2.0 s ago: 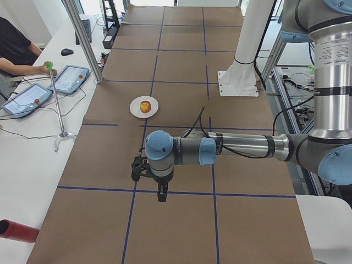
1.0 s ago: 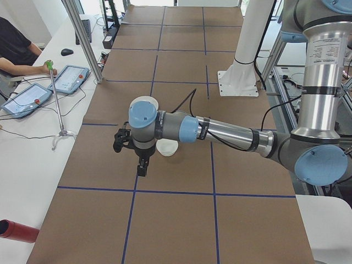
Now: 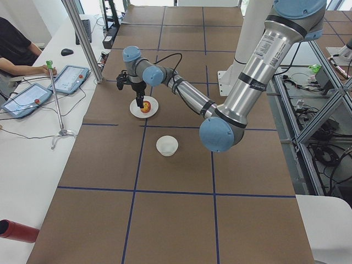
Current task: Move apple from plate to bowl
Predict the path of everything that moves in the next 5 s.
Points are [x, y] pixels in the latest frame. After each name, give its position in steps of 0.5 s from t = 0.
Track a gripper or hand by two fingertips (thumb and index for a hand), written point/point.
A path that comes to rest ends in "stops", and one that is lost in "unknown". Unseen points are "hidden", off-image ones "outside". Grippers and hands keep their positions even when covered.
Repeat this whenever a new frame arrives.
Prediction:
red-yellow apple: [145, 107] [145, 107] [145, 107] [145, 107] [145, 107] [145, 107] [145, 107] [149, 107] [152, 107] [159, 120] [166, 136]
black robot gripper: [140, 107]/[141, 102] [143, 107]/[144, 101] [144, 108]/[145, 102] [144, 109]/[146, 103] [145, 110]/[146, 104] [145, 112]/[146, 105] [145, 112]/[146, 106] [147, 112]/[149, 106] [150, 113]/[152, 106] [157, 127]/[159, 120] [165, 142]/[167, 135]
human hand: [51, 67]/[56, 70] [51, 67]/[56, 70] [51, 66]/[56, 69] [51, 66]/[56, 69] [51, 66]/[56, 69] [51, 66]/[56, 69] [51, 66]/[56, 69] [53, 65]/[58, 67] stops

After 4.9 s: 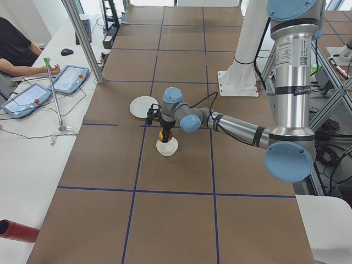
red-yellow apple: [166, 135] [168, 142] [169, 144] [169, 144] [169, 145] [168, 145] hidden hidden hidden hidden [168, 145]
black robot gripper: [165, 142]/[167, 135] [167, 147]/[168, 140] [168, 150]/[169, 142] [165, 148]/[166, 140] [160, 146]/[162, 137] [155, 143]/[158, 135] [152, 155]/[155, 146] [150, 176]/[153, 166] [149, 196]/[151, 185] [155, 202]/[157, 191] [162, 208]/[163, 197]

